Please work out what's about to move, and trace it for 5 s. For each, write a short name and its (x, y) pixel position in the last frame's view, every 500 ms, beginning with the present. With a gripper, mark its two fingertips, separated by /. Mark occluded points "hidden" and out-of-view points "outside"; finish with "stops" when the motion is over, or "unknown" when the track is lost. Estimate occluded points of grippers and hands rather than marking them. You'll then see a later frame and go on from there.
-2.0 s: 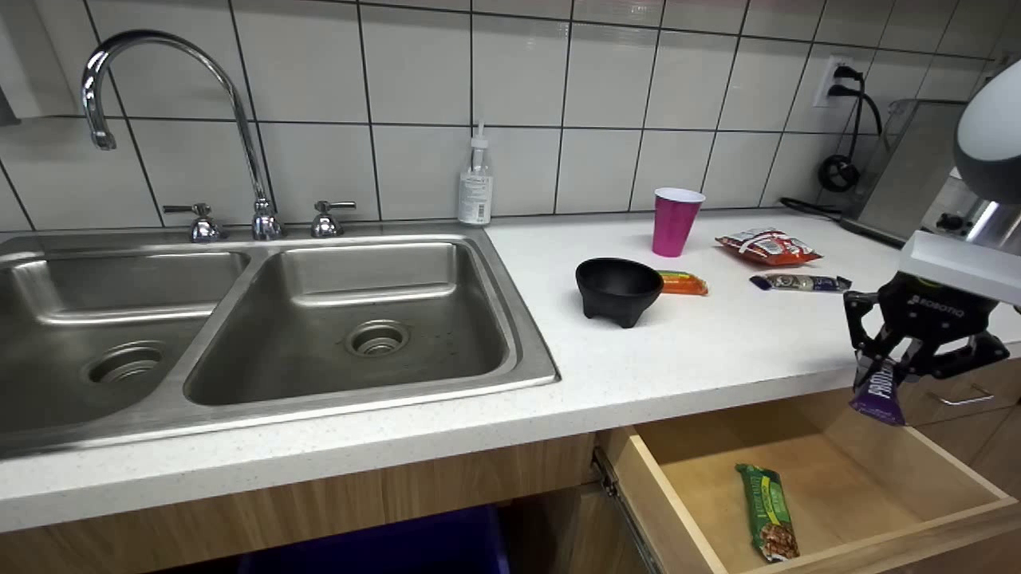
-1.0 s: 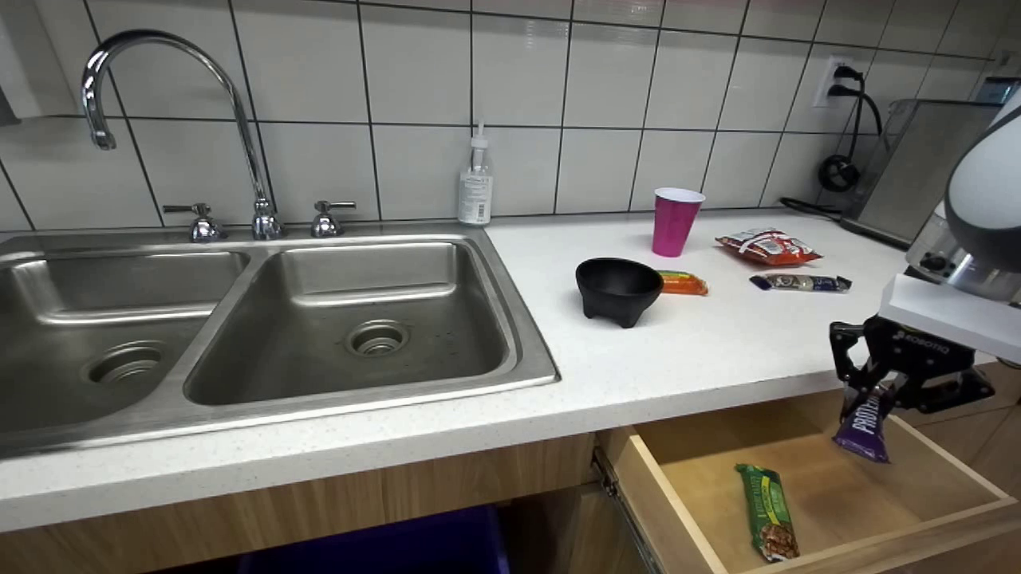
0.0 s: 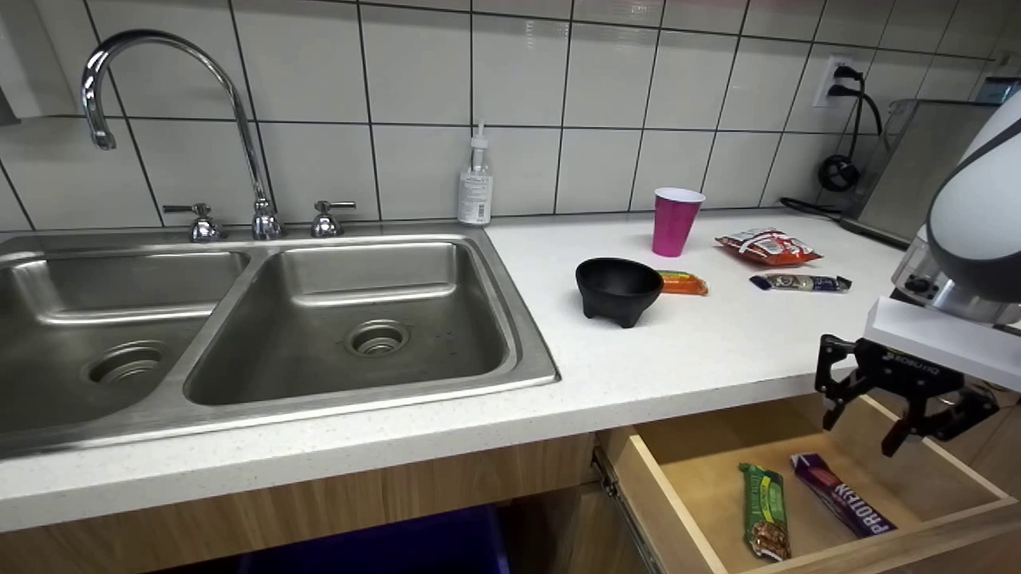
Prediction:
gripper: (882, 450)/(828, 427) (892, 423)/(803, 385) (881, 385)/(795, 348) (863, 341)/(782, 309) (838, 297)/(763, 269) (801, 277)/(733, 253) (765, 274)/(703, 253) (723, 268)/(668, 246) (695, 276)/(646, 253) (685, 282)/(639, 260) (685, 282)/(640, 260)

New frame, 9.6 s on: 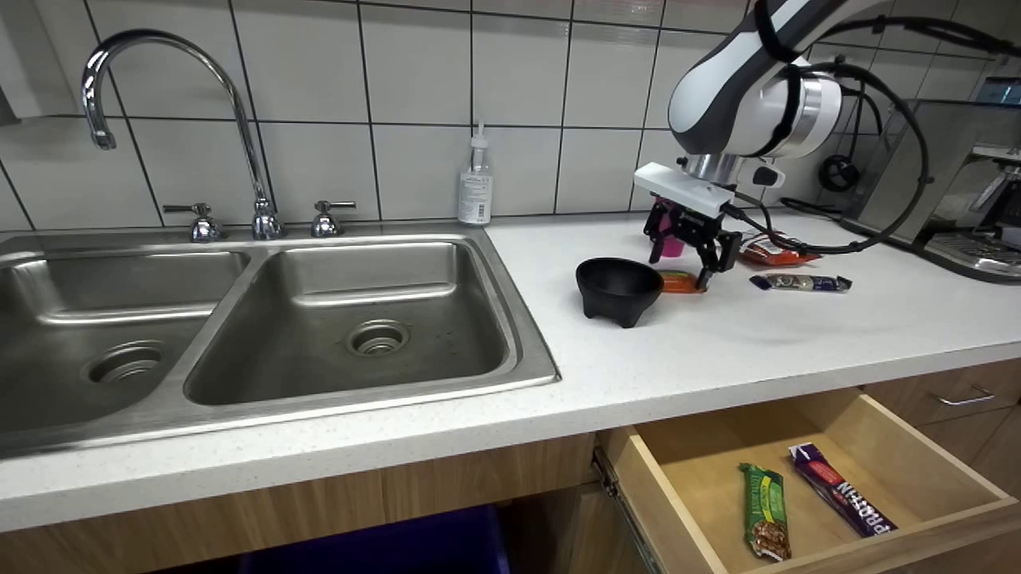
orange granola bar: (672, 282) (671, 282) (665, 279) (664, 279) (664, 279) (674, 279) (694, 282) (727, 294) (760, 315) (793, 347) (813, 371)
gripper: (697, 288)/(654, 263) (694, 290)/(652, 267) (680, 289)/(656, 275) (677, 287)/(657, 276) (675, 287)/(655, 275) (687, 285)/(667, 272) (711, 290)/(689, 276) (745, 301)/(719, 286) (779, 323)/(749, 306) (811, 352)/(777, 333) (844, 388)/(806, 366)

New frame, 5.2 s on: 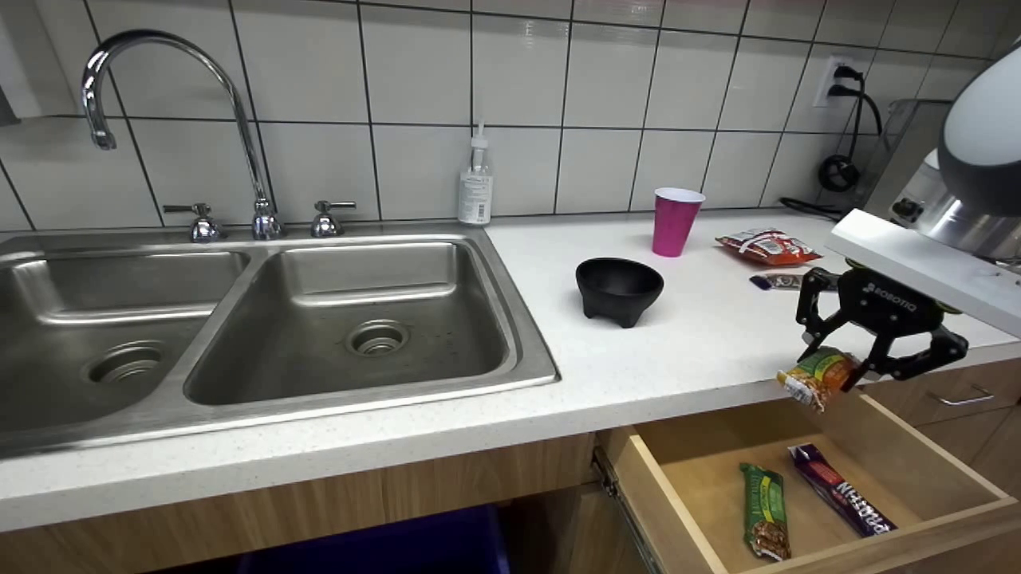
orange granola bar: (818, 378) (822, 385) (826, 392) (833, 409) (839, 423) (828, 461) (817, 500) (812, 515) stops
gripper: (842, 386)/(805, 363) (844, 389)/(807, 366) (851, 401)/(813, 377) (857, 419)/(818, 395) (863, 433)/(824, 409) (883, 442)/(814, 401) (892, 435)/(805, 384) (887, 415)/(802, 364) (886, 378)/(806, 328) (874, 325)/(802, 280) (868, 288)/(804, 247)

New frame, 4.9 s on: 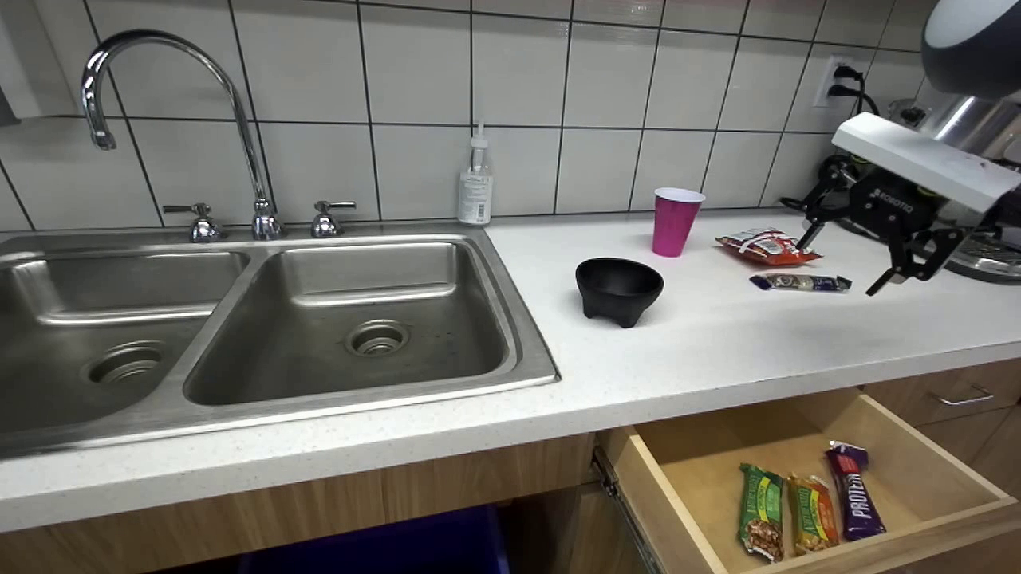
gripper: (869, 292)/(803, 250) (863, 276)/(803, 238) (850, 269)/(796, 235) (839, 271)/(787, 240) (835, 272)/(787, 243) (837, 280)/(789, 253) (845, 288)/(797, 262) (842, 290)/(796, 265) (834, 291)/(789, 267) (829, 293)/(785, 269) (815, 292)/(793, 280)

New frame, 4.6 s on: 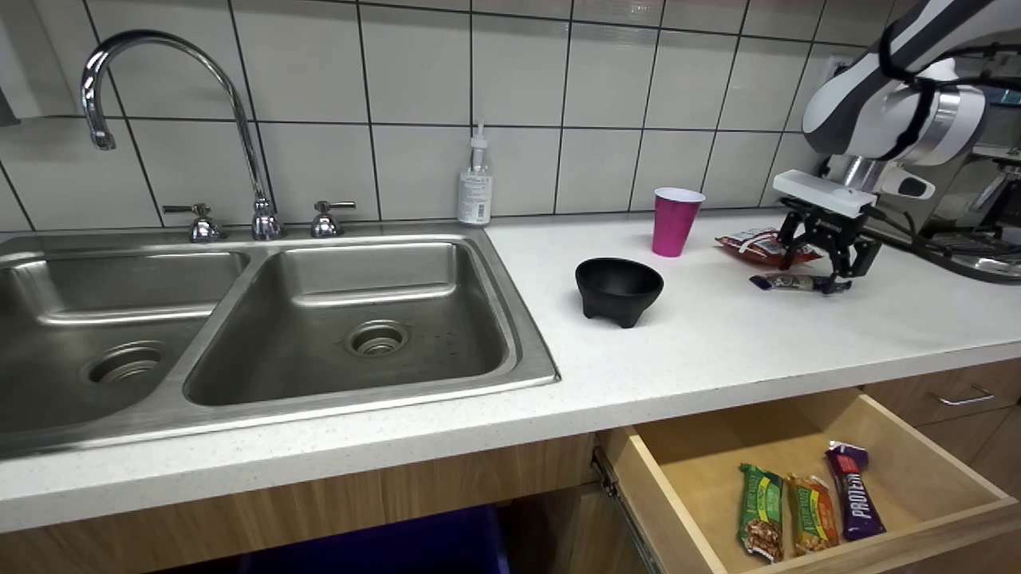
nut bar in clear and blue wrapper: (801, 282) (799, 281) (799, 283) (798, 285) (798, 287) (815, 310) (835, 339) (850, 373) (863, 410) (859, 413) (815, 466)
gripper: (827, 294)/(785, 271) (812, 291)/(795, 282) (808, 288)/(794, 280) (803, 283)/(789, 275) (810, 296)/(795, 287) (828, 319)/(810, 308) (853, 348)/(832, 335) (870, 385)/(846, 370) (886, 420)/(859, 404) (882, 421)/(855, 405) (894, 430)/(843, 400)

